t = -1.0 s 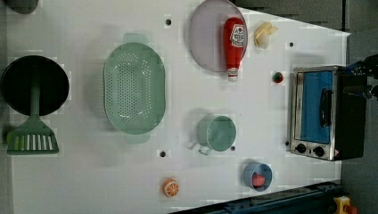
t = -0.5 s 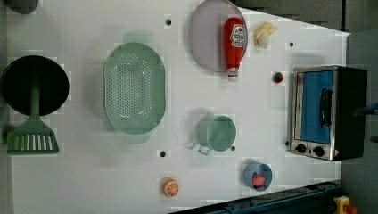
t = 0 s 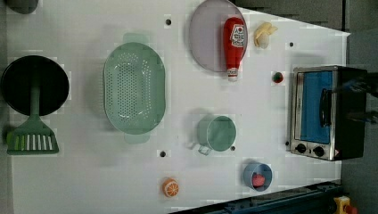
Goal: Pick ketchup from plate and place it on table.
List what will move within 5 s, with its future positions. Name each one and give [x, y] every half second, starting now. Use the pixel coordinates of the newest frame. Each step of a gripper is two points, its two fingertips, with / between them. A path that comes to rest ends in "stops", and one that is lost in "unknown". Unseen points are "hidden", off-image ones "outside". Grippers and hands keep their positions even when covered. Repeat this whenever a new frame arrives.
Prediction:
red ketchup bottle: [234, 46] [234, 46] [234, 46] [234, 46] [234, 46] [233, 45] [235, 41] [246, 43] [281, 46] [311, 64] [298, 89]
black robot gripper: [331, 90]/[346, 116] [279, 76]/[296, 96] [253, 66]/[271, 77] [234, 62]/[251, 69] [225, 51]/[242, 56] [219, 46]/[238, 49] [222, 42]/[240, 46] [231, 43]/[250, 47] [264, 45]/[283, 49] [293, 60]/[313, 64] [284, 85]/[303, 89]

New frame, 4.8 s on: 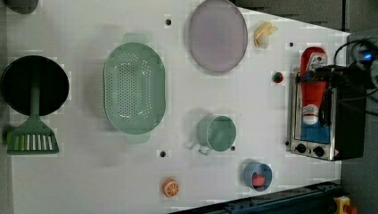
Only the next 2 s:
red ketchup bottle: [313, 82] [275, 101] [246, 116] stops
black robot gripper: [296, 77]/[316, 79] [265, 98]/[284, 103] [245, 114]/[262, 121] [276, 100]/[291, 113] [333, 74]/[343, 98]

